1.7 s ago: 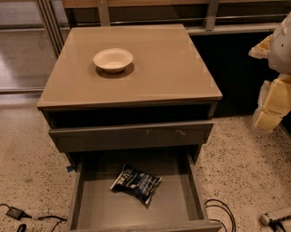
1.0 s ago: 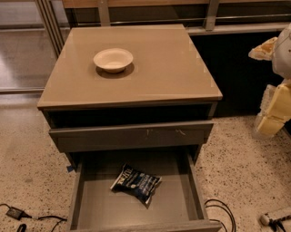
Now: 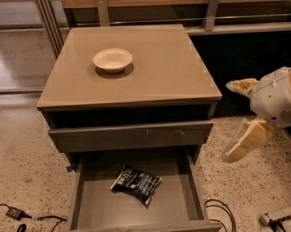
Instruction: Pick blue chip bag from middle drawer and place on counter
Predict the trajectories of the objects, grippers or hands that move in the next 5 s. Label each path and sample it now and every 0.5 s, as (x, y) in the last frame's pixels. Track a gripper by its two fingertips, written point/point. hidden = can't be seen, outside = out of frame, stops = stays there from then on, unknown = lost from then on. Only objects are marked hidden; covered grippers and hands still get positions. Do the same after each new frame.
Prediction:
robot gripper with yellow fingers: (227, 86)/(225, 159) (201, 108)/(197, 175) (190, 120)/(185, 183) (185, 126)/(180, 186) (181, 132)/(175, 189) (176, 140)/(168, 193) (171, 148)/(161, 197) (163, 154)/(152, 199) (158, 157)/(146, 201) (155, 159)/(143, 201) (152, 162)/(141, 201)

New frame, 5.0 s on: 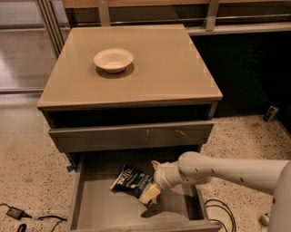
blue chip bag: (137, 184) (137, 184) (137, 184) (136, 184) (132, 183) (132, 182) (134, 182) (140, 180) (148, 174) (154, 163) (161, 146)
robot gripper with yellow fingers: (152, 162)/(141, 201) (149, 165)/(139, 201) (147, 168)/(136, 202) (143, 172)/(135, 199) (140, 177)/(135, 191) (139, 178)/(136, 190) (142, 178)/(139, 188) (148, 176)/(144, 186) (158, 169)/(154, 181) (164, 156)/(160, 170) (171, 138)/(167, 152)

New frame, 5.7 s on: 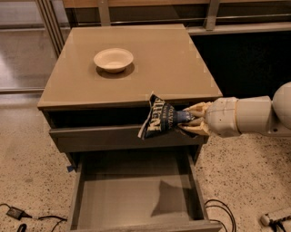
blue chip bag: (169, 119) (167, 114) (162, 101) (157, 72) (154, 61) (152, 61) (151, 61) (149, 68) (149, 71) stops
robot gripper with yellow fingers: (183, 110)/(178, 126) (181, 105)/(177, 121) (176, 91)/(172, 108) (170, 59)/(167, 77) (167, 48)/(164, 66) (164, 47)/(161, 64) (162, 48)/(159, 64) (161, 56)/(158, 72) (160, 60)/(158, 76) stops

